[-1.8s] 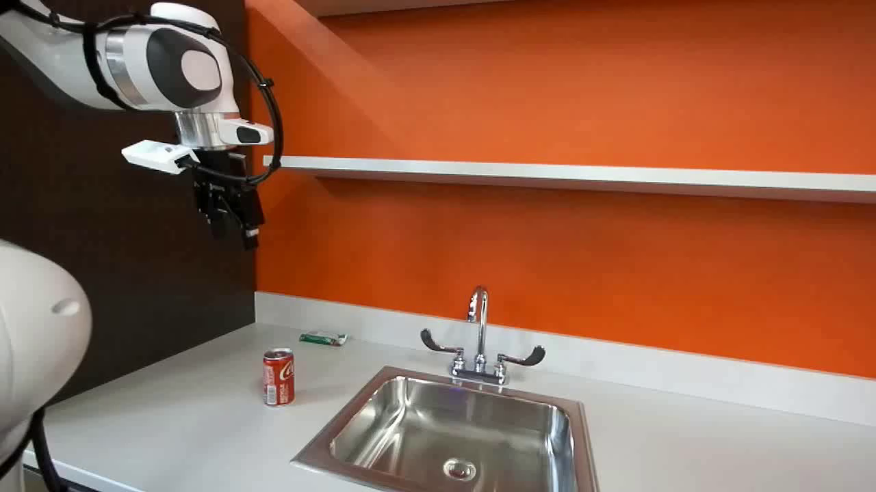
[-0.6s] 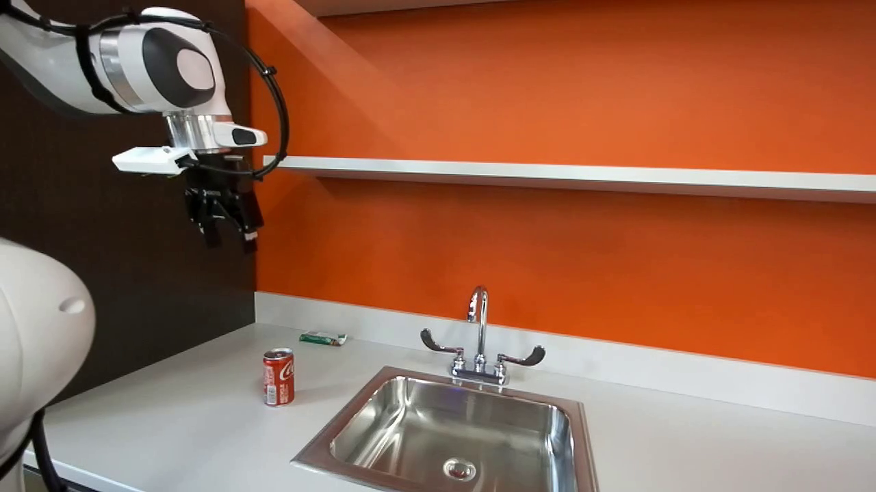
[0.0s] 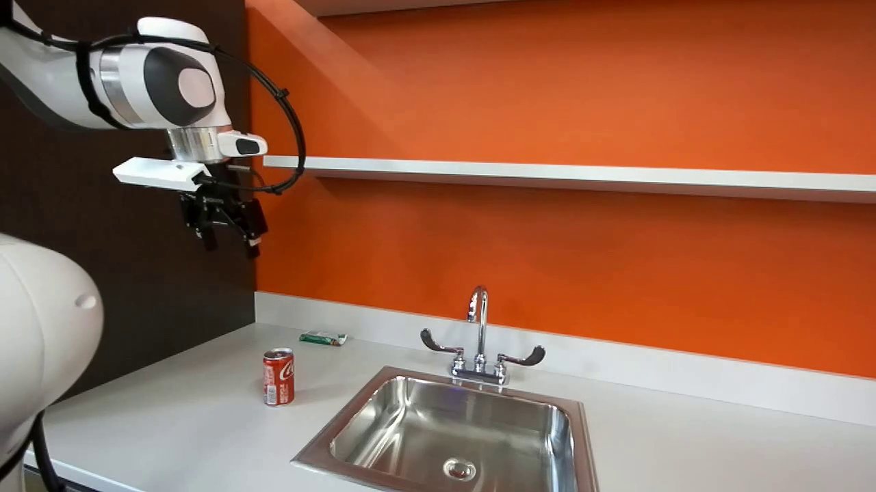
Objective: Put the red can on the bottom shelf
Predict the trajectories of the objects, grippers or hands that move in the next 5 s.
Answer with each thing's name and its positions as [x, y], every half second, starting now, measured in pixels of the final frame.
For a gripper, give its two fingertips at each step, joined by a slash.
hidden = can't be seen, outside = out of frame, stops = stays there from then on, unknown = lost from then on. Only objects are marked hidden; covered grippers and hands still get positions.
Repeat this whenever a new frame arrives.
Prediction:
gripper: [255, 256]/[214, 251] [250, 275]/[208, 271] [248, 299]/[207, 294] [247, 326]/[207, 320] [249, 355]/[212, 346] [261, 376]/[227, 367] [263, 388]/[231, 379] [272, 389]/[244, 378] [278, 380]/[257, 368] [286, 372]/[269, 358] [288, 376]/[272, 361]

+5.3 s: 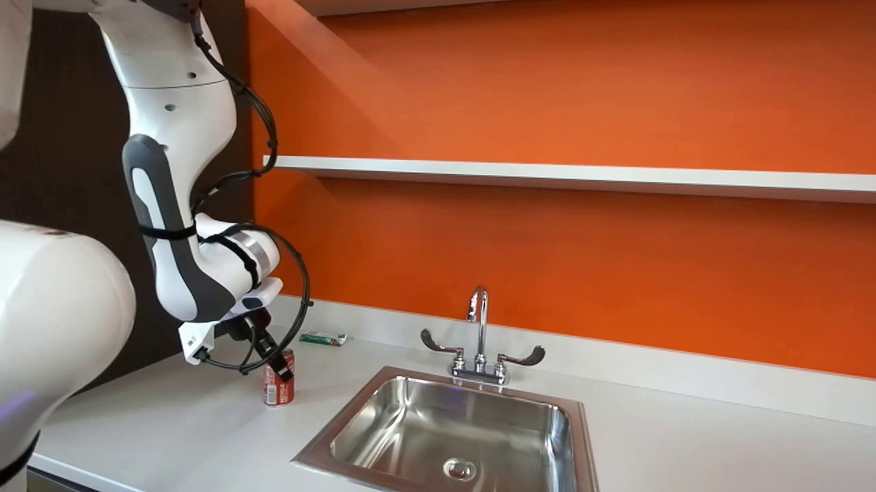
red soda can: [279, 377] [281, 375] [281, 365] [274, 346] [263, 328] [256, 281] [258, 211] [270, 152] [282, 112] [296, 101] [310, 105]
gripper: [288, 378]/[277, 367] [290, 375]/[279, 365] [290, 364]/[280, 353] [285, 346]/[274, 335] [276, 330]/[262, 320] [269, 281]/[255, 274] [274, 204]/[258, 201] [285, 143]/[267, 141] [295, 100]/[277, 100] [307, 81]/[290, 81] [320, 90]/[303, 91]

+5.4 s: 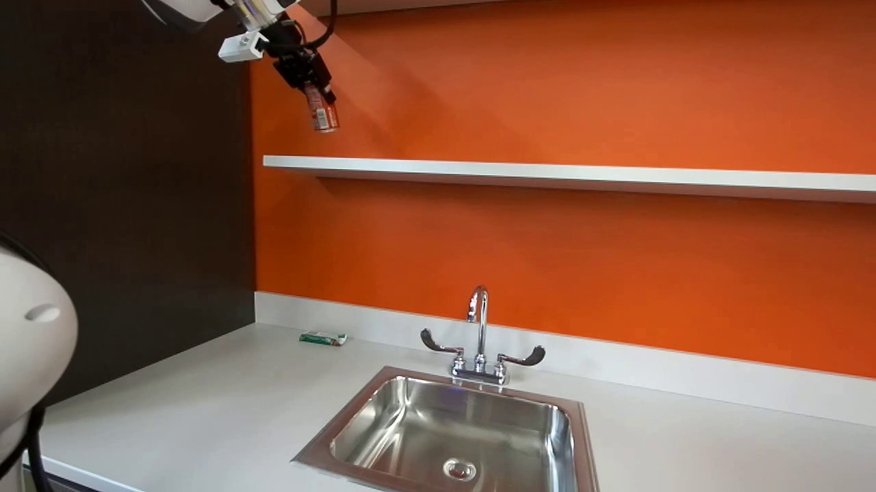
red soda can: [322, 108] [328, 118] [331, 126] [334, 132] stops
gripper: [333, 100]/[317, 102] [339, 112]/[324, 113] [342, 120]/[328, 121] [345, 128]/[331, 129] [345, 133]/[332, 134] [350, 130]/[332, 132] [351, 125]/[332, 127] [350, 124]/[330, 126] [345, 115]/[326, 118] [335, 113]/[314, 117] [316, 114]/[290, 119]

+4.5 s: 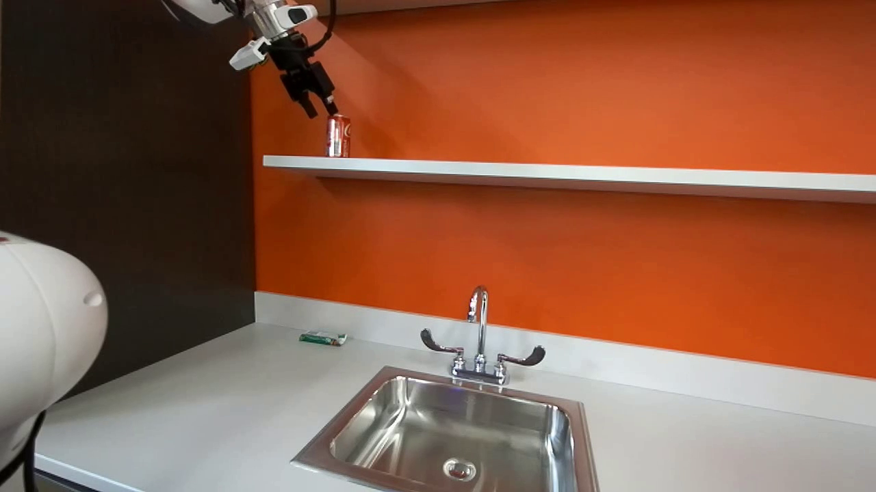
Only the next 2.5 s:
gripper: [336, 113]/[315, 117] [318, 114]/[292, 119] [298, 118]/[266, 124] [281, 140]/[248, 143] [276, 176]/[243, 178] [277, 219]/[246, 220]

